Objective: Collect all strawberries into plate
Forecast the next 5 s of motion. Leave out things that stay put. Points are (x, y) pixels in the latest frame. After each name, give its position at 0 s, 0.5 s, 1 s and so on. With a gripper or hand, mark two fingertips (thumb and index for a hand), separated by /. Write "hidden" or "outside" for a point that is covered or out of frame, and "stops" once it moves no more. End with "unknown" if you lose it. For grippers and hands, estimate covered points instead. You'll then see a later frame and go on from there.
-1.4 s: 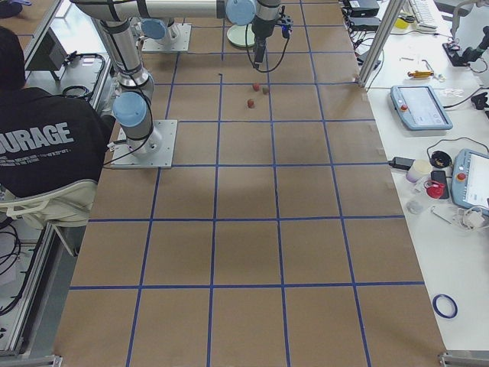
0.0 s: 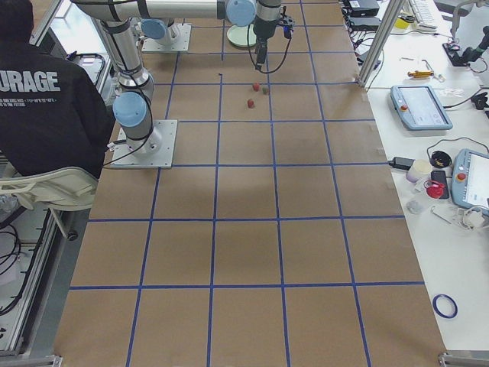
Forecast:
person's hand: outside outside outside outside outside outside outside outside (81, 90)/(85, 89) (70, 88)/(76, 85) (59, 85)/(67, 82)
robot's left gripper: outside/(256, 3) outside/(255, 4) outside/(254, 5) outside/(254, 6) outside/(253, 8) outside/(252, 10) (252, 1)/(251, 11) stops
robot's right gripper: (258, 56)/(258, 70) (259, 57)/(259, 71) (259, 59)/(259, 73) (257, 63)/(257, 78) (256, 70)/(257, 84) (258, 76)/(259, 89) (254, 88)/(255, 102) (250, 92)/(251, 106) (249, 96)/(249, 109) (248, 99)/(248, 110) (250, 102)/(250, 107)

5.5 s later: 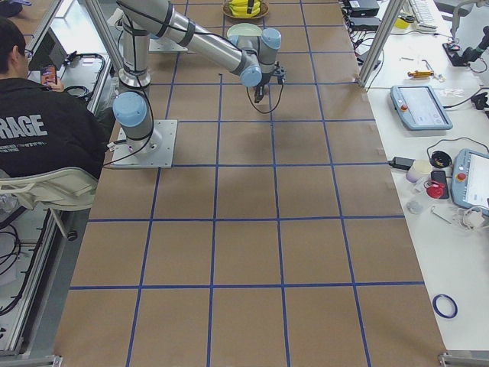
red strawberry: (257, 99) (264, 75) (260, 70) (255, 68) (256, 72) (256, 75) stops
robot's left gripper: (250, 4)/(249, 13) (251, 1)/(250, 11) outside/(251, 9) stops
robot's right gripper: (257, 97)/(257, 102) (263, 76)/(263, 81) (259, 61)/(259, 66) (254, 65)/(255, 70) (252, 69)/(252, 74) (251, 70)/(252, 76) (253, 61)/(253, 74) (262, 56)/(263, 69) (267, 69)/(270, 81) (268, 77)/(272, 90) (266, 82)/(269, 94)

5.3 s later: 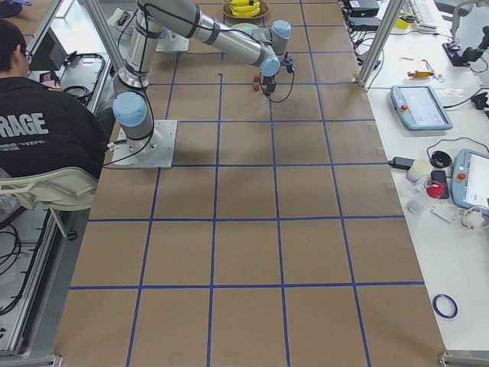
strawberry with green top: (265, 90) (266, 90) (267, 90) (267, 83) (267, 71) (264, 62) (257, 62) (253, 61) stops
robot's left gripper: outside/(251, 6) outside/(251, 6) outside/(249, 9) outside/(250, 7) outside/(252, 3) outside stops
robot's right gripper: (265, 85)/(267, 95) (264, 87)/(267, 97) (265, 90)/(266, 95) (269, 84)/(270, 89) (272, 69)/(273, 74) (261, 57)/(262, 62) (253, 58)/(255, 63) (252, 61)/(253, 65) (251, 61)/(253, 67) (252, 53)/(256, 65) (262, 52)/(266, 65)

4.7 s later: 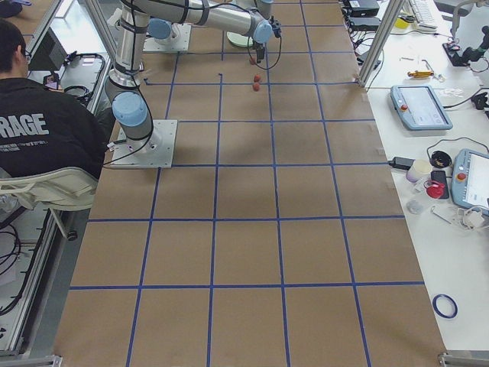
robot's right gripper: (255, 50)/(258, 63) (263, 56)/(267, 70) (259, 72)/(264, 86) (259, 76)/(261, 89) (264, 75)/(256, 86) (262, 78)/(249, 85) (261, 81)/(248, 87) (263, 83)/(249, 89) (262, 84)/(250, 89) (262, 82)/(249, 88) (258, 85)/(253, 88)

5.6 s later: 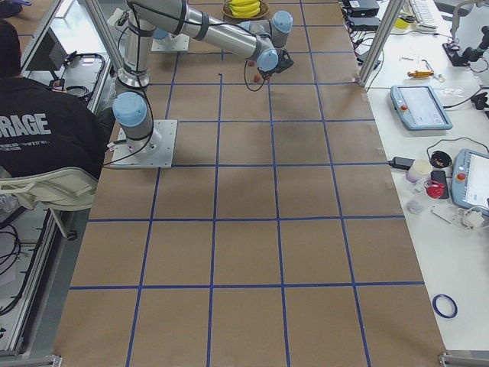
red strawberry: (267, 77) (265, 65) (259, 62) (255, 64) (254, 68) stops
robot's left gripper: outside outside outside outside outside outside outside outside/(254, 3) (252, 4)/(255, 13) (255, 16)/(258, 26) (257, 33)/(259, 42)
robot's right gripper: (268, 76)/(263, 79) (269, 62)/(265, 66) (259, 58)/(257, 63) (255, 62)/(253, 67) (254, 64)/(252, 69) (257, 55)/(253, 68) (260, 49)/(256, 62) (262, 52)/(260, 65) (264, 49)/(264, 62) (263, 41)/(263, 55) (265, 45)/(264, 60)

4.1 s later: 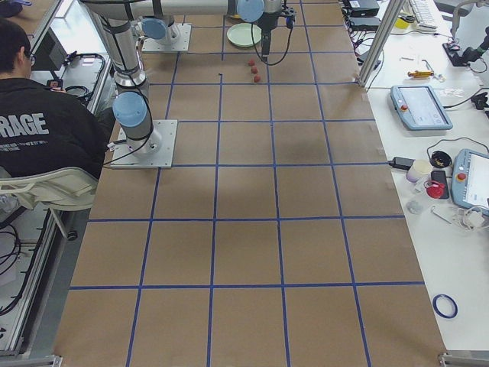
person's hand: outside outside (62, 83)/(71, 85) (74, 89)/(82, 90) (86, 94)/(94, 96) (93, 98)/(102, 100) outside outside outside outside outside
robot's left gripper: (252, 6)/(255, 15) (256, 19)/(259, 29) (257, 35)/(259, 45) (255, 45)/(255, 53) (254, 52)/(253, 59) (253, 56)/(251, 63) (252, 58)/(251, 64) (252, 59)/(250, 64) (252, 59)/(251, 62) (254, 46)/(253, 49) (252, 29)/(250, 32)
robot's right gripper: (264, 47)/(264, 60) (263, 41)/(263, 55) (265, 47)/(264, 61) (263, 51)/(262, 66) (262, 53)/(260, 67) stops

